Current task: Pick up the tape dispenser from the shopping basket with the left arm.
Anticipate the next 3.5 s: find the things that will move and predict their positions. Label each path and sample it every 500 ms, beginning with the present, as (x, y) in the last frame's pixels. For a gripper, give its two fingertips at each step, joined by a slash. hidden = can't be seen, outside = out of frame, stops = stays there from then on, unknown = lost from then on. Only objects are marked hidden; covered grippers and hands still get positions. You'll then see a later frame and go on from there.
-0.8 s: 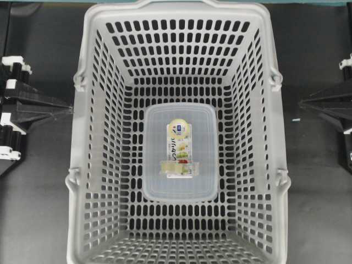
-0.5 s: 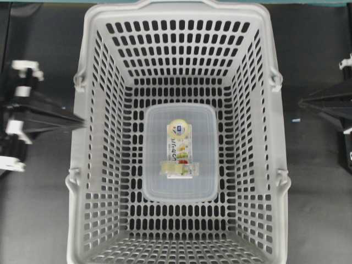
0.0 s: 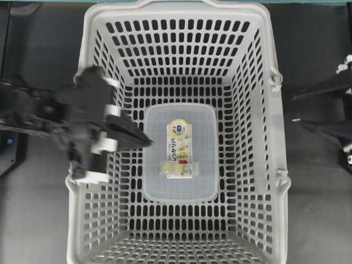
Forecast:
clear tape dispenser with yellowish tape: (179, 168) (179, 168) (180, 168) (182, 159) (182, 147) (184, 148) stops
left gripper: (152, 141)/(152, 144) (167, 143)/(166, 162) (178, 148)/(176, 170) (180, 145)/(178, 161) (179, 134)/(177, 150) (180, 134)/(178, 150) stops
right gripper: (293, 97)/(301, 124) (292, 96)/(299, 128) (294, 95)/(299, 131) stops

